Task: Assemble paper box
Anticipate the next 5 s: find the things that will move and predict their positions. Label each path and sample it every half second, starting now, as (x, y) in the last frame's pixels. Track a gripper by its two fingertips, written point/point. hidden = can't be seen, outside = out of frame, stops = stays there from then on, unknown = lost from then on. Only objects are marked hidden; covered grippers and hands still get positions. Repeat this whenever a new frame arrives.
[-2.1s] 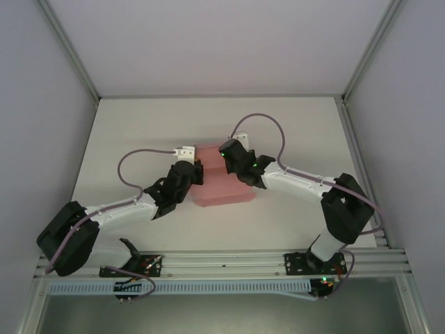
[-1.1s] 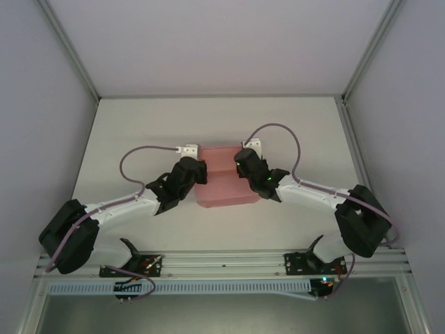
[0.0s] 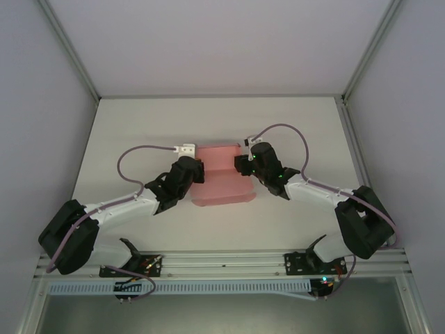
pink paper box: (220, 174) (220, 175) (222, 171) (225, 171) (225, 172) (220, 175) (216, 182) (220, 185) (224, 188) (227, 191) (227, 176)
robot's left gripper: (197, 158)/(197, 158) (196, 158)/(196, 158) (198, 156)/(198, 156) (200, 157)/(200, 157) (203, 158)/(203, 158) (196, 155)/(196, 155) (213, 158)/(213, 158) (233, 169)/(233, 169) (234, 170)/(233, 182) (236, 170)/(235, 179) (232, 162)/(232, 162)
robot's right gripper: (237, 157)/(244, 156) (236, 157)/(241, 156) (239, 153)/(240, 153) (246, 155)/(247, 155) (245, 157)/(254, 156) (229, 154)/(251, 145) (265, 154)/(289, 157) (283, 177)/(306, 185) (287, 181)/(310, 190) (286, 182)/(309, 191) (279, 182)/(301, 189)

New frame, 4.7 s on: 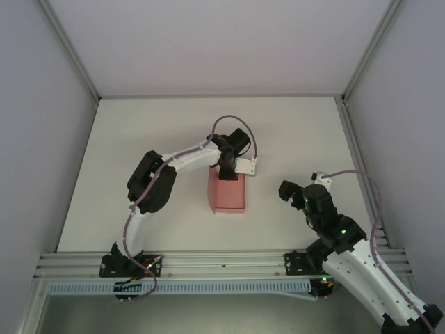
pink paper box: (227, 189) (227, 168) (232, 152) (232, 153) (232, 153) (231, 152) (229, 151) (231, 151) (233, 154) (232, 162) (230, 171)
robot's left gripper: (235, 173)/(235, 174) (227, 140)/(227, 140) (217, 126)/(217, 126) (217, 126)/(217, 126) (217, 130)/(217, 130) (216, 130)/(219, 131) (215, 130)/(215, 130) (215, 128)/(215, 128) (213, 129)/(213, 129) (211, 128)/(225, 133) (195, 130)/(221, 136)
robot's right gripper: (286, 183)/(308, 191) (270, 177)/(291, 185) (250, 144)/(268, 149) (250, 144)/(258, 146) (256, 143)/(257, 144) (257, 143)/(258, 143) (256, 143)/(257, 143) (256, 143)/(257, 143) (257, 140)/(258, 140) (261, 145)/(262, 145) (260, 161)/(260, 161)

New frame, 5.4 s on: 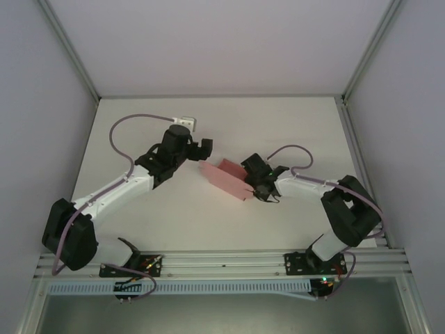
pink paper box: (229, 178) (229, 179) (229, 179) (229, 179) (221, 178) (216, 170) (221, 166) (225, 177) stops
robot's left gripper: (181, 136)/(207, 138) (176, 138)/(202, 140) (160, 146)/(186, 145) (153, 152)/(179, 151) (155, 156)/(180, 154) (151, 156)/(176, 154) (145, 156)/(171, 152) (153, 156)/(178, 155) (182, 154)/(202, 164) (201, 155)/(209, 165) (206, 161)/(206, 162)
robot's right gripper: (247, 185)/(251, 188) (240, 179)/(254, 189) (239, 155)/(260, 145) (225, 171)/(224, 151) (216, 171)/(214, 161) (223, 167)/(223, 166) (246, 177)/(248, 177) (237, 183)/(249, 184) (241, 157)/(266, 153) (241, 165)/(255, 151) (247, 164)/(247, 163)

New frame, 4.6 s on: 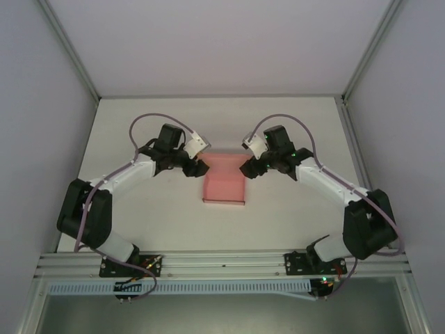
pink paper box: (225, 177) (225, 173) (219, 160) (219, 159) (219, 168) (218, 177) (218, 179) stops
robot's left gripper: (202, 156)/(209, 166) (206, 160)/(207, 160) (201, 143)/(201, 143) (201, 144)/(202, 144) (200, 154)/(202, 154) (199, 170)/(205, 171) (193, 171)/(211, 173) (184, 160)/(206, 159) (180, 167)/(200, 160) (193, 173)/(205, 168) (195, 174)/(205, 170)
robot's right gripper: (241, 166)/(253, 154) (248, 163)/(248, 163) (240, 145)/(240, 145) (238, 145)/(238, 145) (237, 154)/(237, 154) (239, 166)/(239, 166) (240, 169)/(240, 169) (238, 170)/(238, 170) (237, 176)/(237, 176) (235, 183)/(238, 181) (227, 199)/(249, 185)

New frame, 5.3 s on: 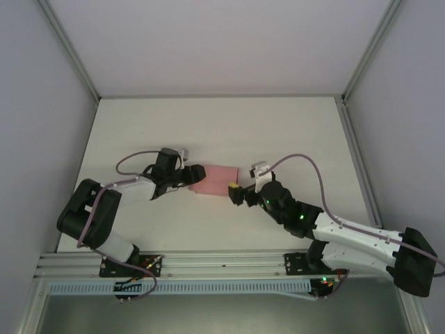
pink paper box: (215, 180) (216, 181) (218, 183) (216, 184) (215, 183) (213, 181) (219, 181) (226, 181) (233, 182) (236, 184) (236, 183)
robot's left gripper: (196, 175)/(205, 171) (195, 177)/(205, 173) (197, 178)/(204, 176) (201, 175)/(202, 175) (197, 176)/(198, 176) (196, 176)/(198, 175) (191, 145)/(209, 147) (230, 169)/(240, 195) (225, 170)/(233, 196) (225, 173)/(231, 192) (228, 177)/(230, 189)
robot's right gripper: (231, 182)/(255, 173) (229, 179)/(246, 179) (232, 182)/(242, 183) (234, 177)/(249, 181) (228, 178)/(241, 185) (225, 178)/(231, 182) (240, 173)/(246, 177) (254, 171)/(259, 177) (249, 176)/(253, 184) (249, 181)/(253, 189) (248, 177)/(254, 189)

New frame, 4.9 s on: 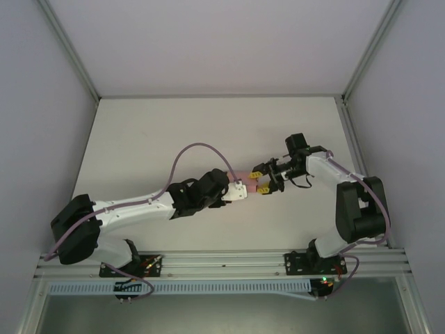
pink paper box: (236, 183) (236, 181) (232, 186) (222, 189) (222, 189) stops
robot's left gripper: (227, 176)/(230, 189) (227, 176)/(230, 186) (223, 181)/(224, 191) (214, 185)/(216, 194) (216, 184)/(218, 192) (217, 183)/(219, 192) (217, 183)/(219, 191) (218, 182)/(220, 191) (218, 172)/(223, 192) (202, 165)/(214, 181) (199, 171)/(208, 180)
robot's right gripper: (248, 178)/(253, 188) (248, 172)/(258, 189) (268, 154)/(284, 168) (260, 159)/(275, 156) (241, 176)/(251, 171) (244, 174)/(244, 174) stops

